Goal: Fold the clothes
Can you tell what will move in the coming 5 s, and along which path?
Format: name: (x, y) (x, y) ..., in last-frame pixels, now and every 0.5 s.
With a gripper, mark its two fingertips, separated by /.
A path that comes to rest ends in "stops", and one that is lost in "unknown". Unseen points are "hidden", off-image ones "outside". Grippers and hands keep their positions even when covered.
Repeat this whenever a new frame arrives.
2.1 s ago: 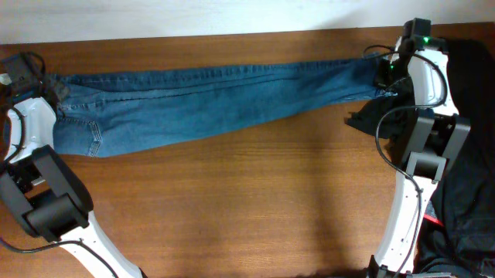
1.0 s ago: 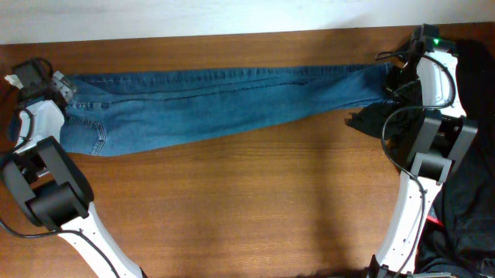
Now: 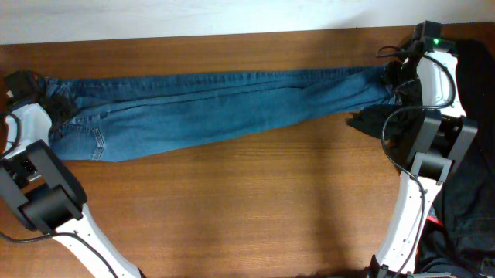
robot's right gripper: (382, 87)/(401, 97) (379, 81)/(403, 91) (377, 85)/(392, 92) (374, 88)/(387, 94) (372, 87)/(388, 94) (357, 80)/(376, 86) (370, 86)/(395, 91) (381, 60)/(412, 66) (368, 60)/(400, 62) (361, 72)/(391, 73) (369, 75)/(398, 79)

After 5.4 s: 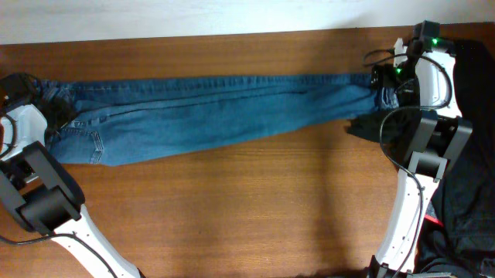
blue jeans: (193, 116) (193, 119) (193, 122) (194, 121) (195, 117) (203, 115) (226, 118) (215, 120) (193, 120) (189, 120) (187, 120)
robot's left gripper: (42, 140)/(70, 117) (43, 140)/(70, 117) (43, 140)/(70, 118) (43, 140)/(70, 118) (44, 143)/(72, 121) (46, 144)/(74, 121) (51, 115)/(80, 92) (50, 112)/(80, 88) (52, 115)/(82, 92) stops
robot's right gripper: (370, 89)/(400, 93) (373, 103)/(403, 107) (358, 99)/(386, 98) (367, 95)/(376, 95) (385, 72)/(387, 72) (393, 70)/(393, 70) (436, 86)/(437, 86) (362, 68)/(362, 68) (267, 72)/(268, 72) (251, 84)/(252, 84) (242, 89)/(243, 88)

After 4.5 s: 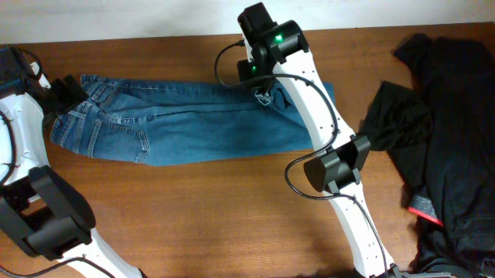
blue jeans: (189, 120) (187, 120) (182, 120) (177, 120) (177, 121) (177, 121) (177, 121) (177, 121) (178, 121) (174, 122) (135, 116)
robot's left gripper: (53, 116)/(83, 94) (53, 116)/(83, 94) (53, 117)/(84, 94) (53, 117)/(84, 95) (53, 117)/(84, 95) (53, 111)/(87, 94) (51, 91)/(88, 100) (62, 111)/(94, 118) (85, 117)/(99, 118) (96, 121)/(96, 121) (34, 107)/(34, 106)
robot's right gripper: (251, 84)/(252, 84) (242, 89)/(243, 88) (203, 91)/(204, 90) (175, 101)/(181, 98) (176, 104)/(197, 94) (279, 94)/(300, 93) (267, 99)/(288, 96) (267, 99)/(288, 96) (267, 99)/(288, 96) (268, 98)/(289, 95) (302, 66)/(325, 66)

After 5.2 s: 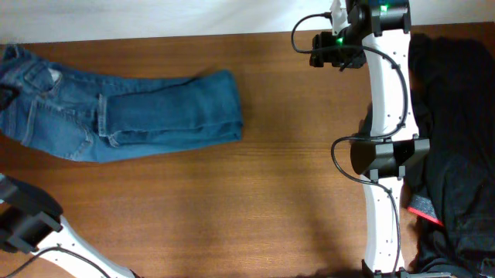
blue jeans: (110, 111) (153, 97) (200, 98) (203, 98) (203, 98) (211, 100) (222, 102) (231, 104) (235, 106) (239, 107) (233, 106)
robot's left gripper: (16, 91)/(17, 91) (101, 41)/(102, 41) (186, 57)/(187, 58) (185, 59)/(186, 59) (184, 59)/(186, 59) (190, 60)/(191, 60) (227, 72)/(227, 73) (252, 80)/(253, 80) (257, 79)/(257, 80) (258, 78)/(259, 78) (276, 87)/(303, 108)
robot's right gripper: (310, 63)/(333, 64) (296, 67)/(318, 66) (280, 72)/(303, 70) (283, 80)/(303, 79) (270, 114)/(283, 112) (268, 123)/(280, 121) (268, 122)/(280, 121) (268, 122)/(280, 121) (269, 124)/(282, 122) (293, 92)/(306, 92) (326, 82)/(340, 84)

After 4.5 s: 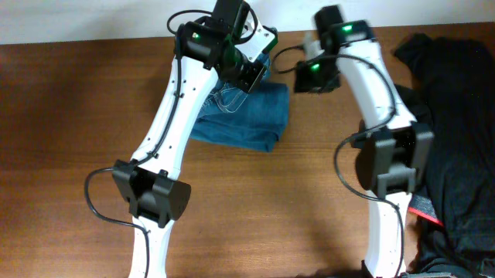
blue jeans: (239, 107) (233, 106) (230, 106) (230, 106) (230, 106) (237, 105) (249, 103) stops
robot's left gripper: (258, 78)/(259, 78) (276, 87)/(303, 108) (213, 43)/(250, 62) (142, 55)/(161, 55) (174, 77)/(183, 76) (195, 144)/(200, 142) (185, 129)/(188, 128) (199, 73)/(199, 73) (229, 91)/(229, 91) (229, 118)/(229, 118) (217, 126)/(217, 126)
robot's right gripper: (293, 92)/(306, 92) (326, 82)/(340, 84) (311, 86)/(323, 86) (224, 88)/(230, 85) (205, 100)/(212, 100) (232, 118)/(240, 120) (239, 120)/(247, 122) (267, 66)/(277, 65) (276, 77)/(286, 76) (274, 108)/(284, 108) (279, 109)/(289, 110)

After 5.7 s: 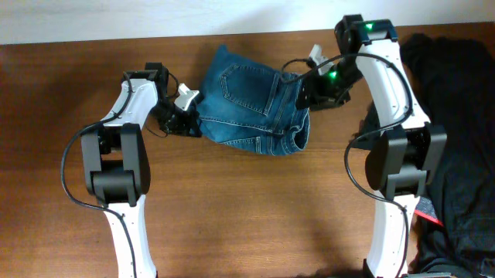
blue jeans: (253, 105) (252, 107) (252, 108) (252, 107) (252, 108) (252, 109) (255, 110) (217, 108) (168, 106) (106, 121) (56, 147)
robot's left gripper: (201, 135)/(201, 135) (201, 135)/(201, 135) (201, 136)/(201, 136) (185, 99)/(185, 99) (173, 81)/(184, 84) (164, 61)/(192, 70) (190, 67)/(213, 79) (231, 98)/(231, 98) (185, 99)/(187, 98) (63, 140)/(64, 138) (18, 180)/(19, 178)
robot's right gripper: (296, 108)/(310, 109) (275, 141)/(284, 139) (287, 149)/(295, 148) (286, 74)/(300, 70) (271, 99)/(284, 96) (270, 103)/(286, 100) (285, 40)/(307, 33) (287, 53)/(309, 47) (299, 59)/(322, 53) (313, 58)/(336, 53) (314, 57)/(337, 53)

